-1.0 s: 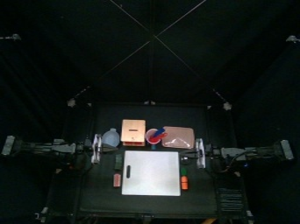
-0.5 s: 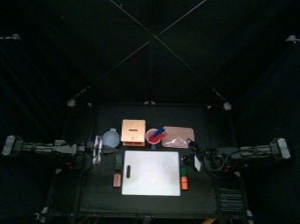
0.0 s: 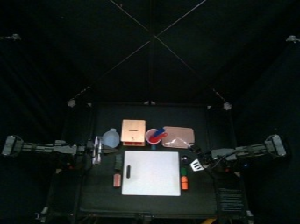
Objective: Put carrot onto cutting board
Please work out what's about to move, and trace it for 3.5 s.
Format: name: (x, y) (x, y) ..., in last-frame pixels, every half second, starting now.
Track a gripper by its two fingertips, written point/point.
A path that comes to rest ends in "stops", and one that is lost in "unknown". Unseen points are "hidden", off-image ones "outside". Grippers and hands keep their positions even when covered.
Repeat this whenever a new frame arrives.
orange toy carrot: (184, 180) (184, 180) (185, 180) (181, 181) (162, 177) (154, 168) stops
robot's right gripper: (191, 169)/(191, 169) (185, 177)/(193, 174) (181, 180)/(190, 178) (182, 184)/(189, 182) (159, 180)/(166, 177) (149, 169)/(156, 167) (149, 169)/(158, 167) (148, 167)/(157, 164)

